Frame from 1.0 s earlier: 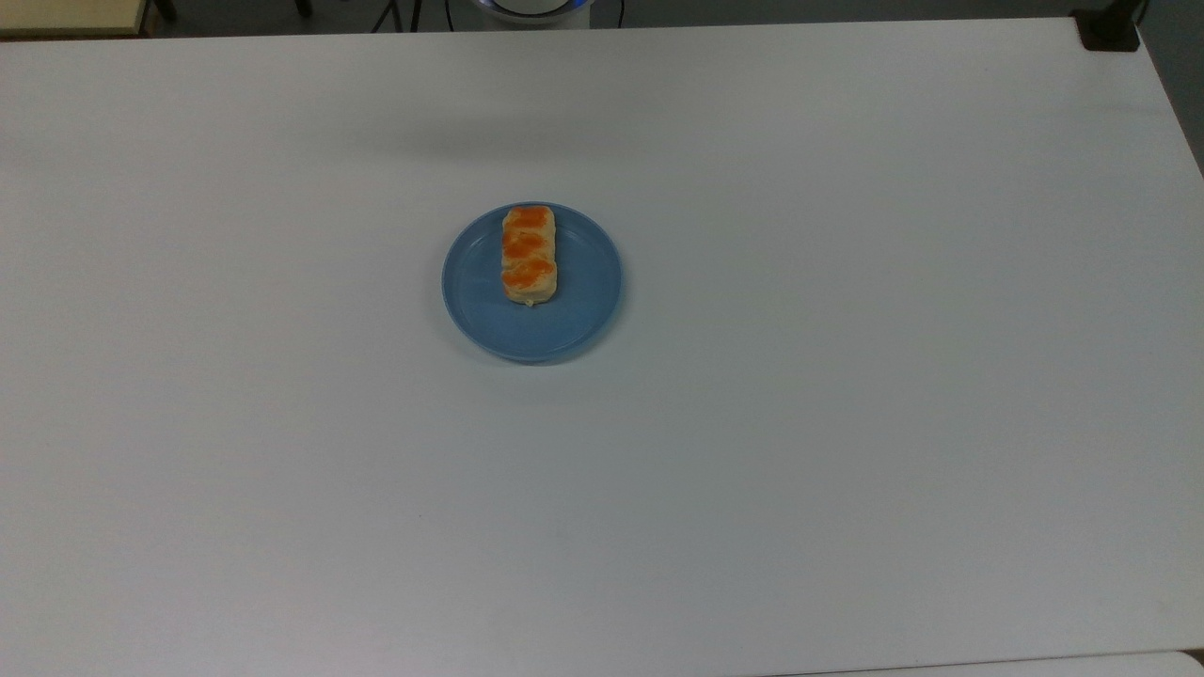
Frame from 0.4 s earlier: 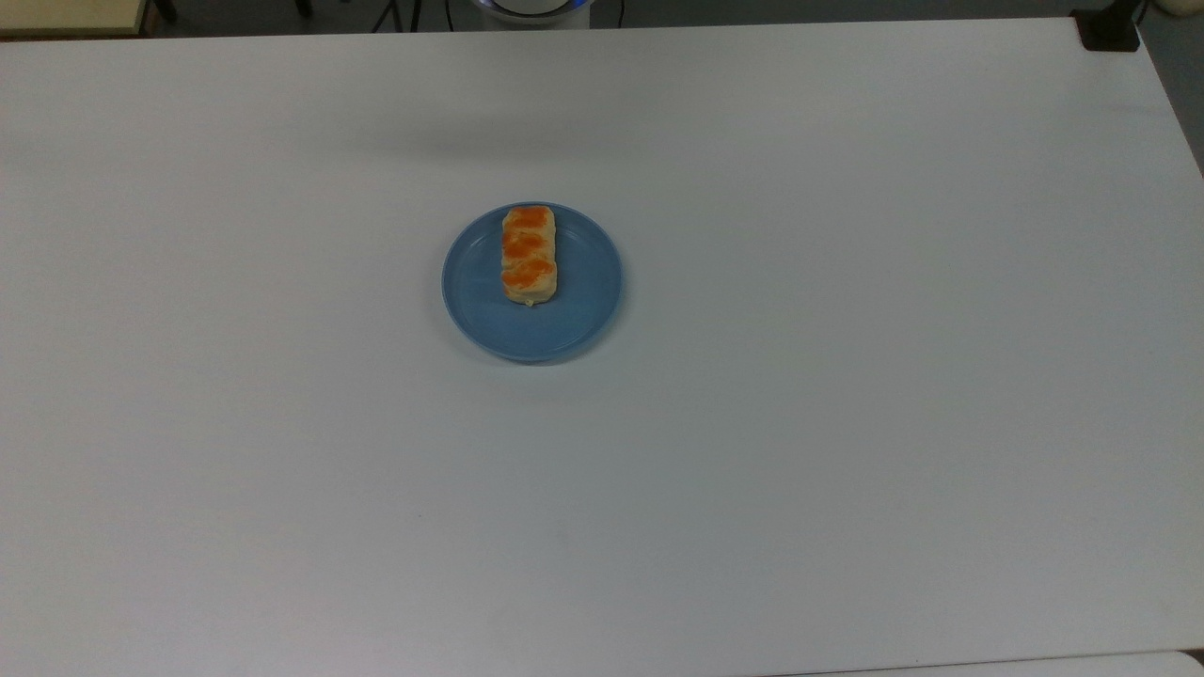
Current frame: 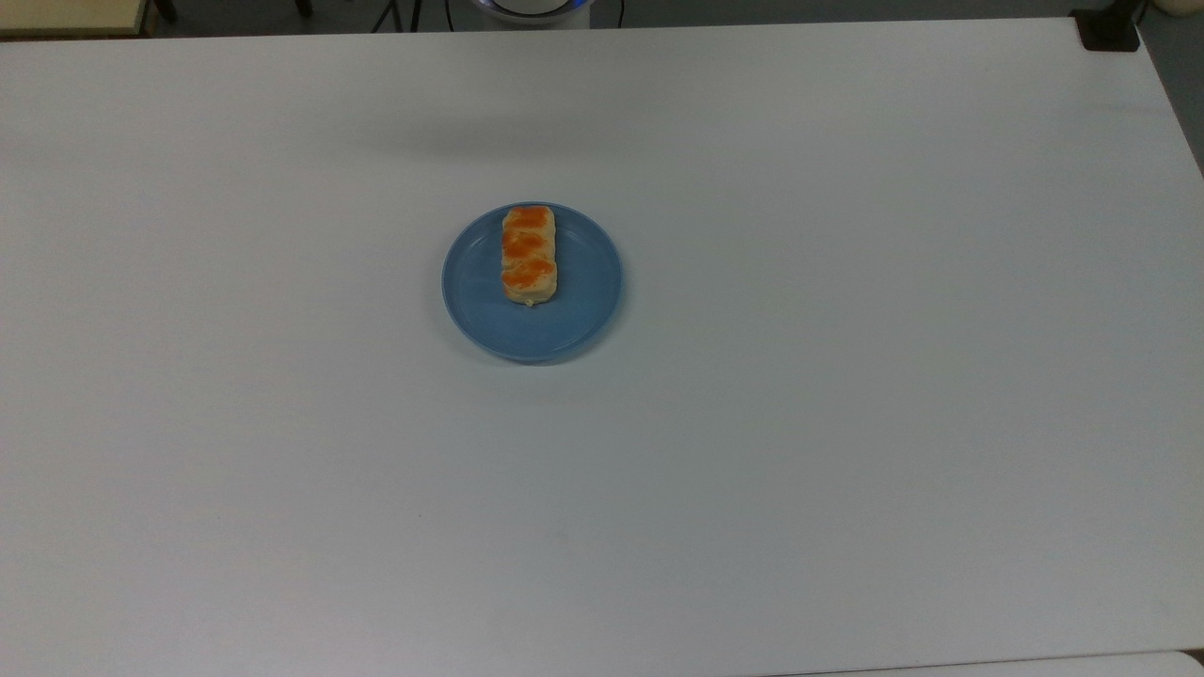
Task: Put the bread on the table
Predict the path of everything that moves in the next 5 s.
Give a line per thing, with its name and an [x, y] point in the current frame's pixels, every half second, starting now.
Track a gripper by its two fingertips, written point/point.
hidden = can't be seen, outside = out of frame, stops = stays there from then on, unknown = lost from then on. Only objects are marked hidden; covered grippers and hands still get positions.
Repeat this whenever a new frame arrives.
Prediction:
bread roll: [529, 256] [529, 256] [529, 256] [529, 256] [529, 256] [528, 256] [520, 255] [408, 209] [234, 181] [204, 204] [194, 213]
gripper: outside [253, 3]/[361, 7] [305, 53]/[408, 50] [418, 185]/[510, 180] [472, 216]/[555, 210] [491, 261]/[569, 261] [517, 270]/[546, 270] [395, 217]/[426, 217] [216, 195]/[246, 196] [183, 231]/[222, 234] [124, 193]/[208, 209]

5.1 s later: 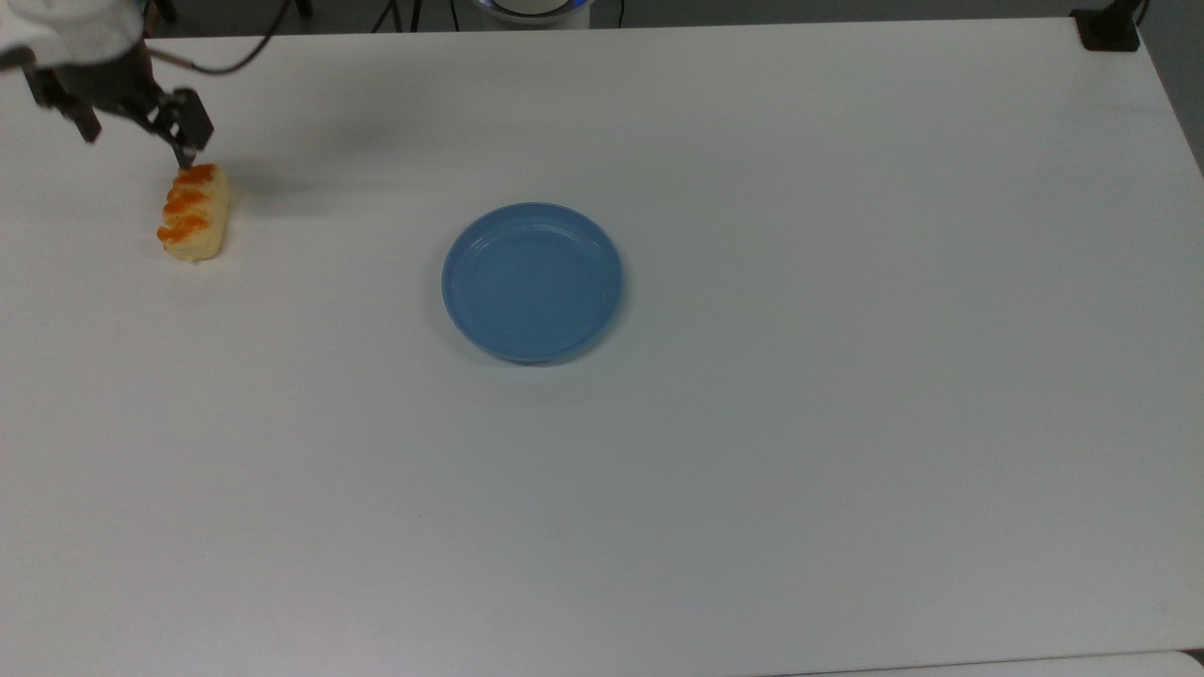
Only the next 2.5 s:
gripper: [106, 152]/[192, 175] [212, 27]/[303, 60] [311, 38]/[411, 59] [303, 48]/[405, 64] [344, 58]/[448, 68] [348, 53]/[451, 60]

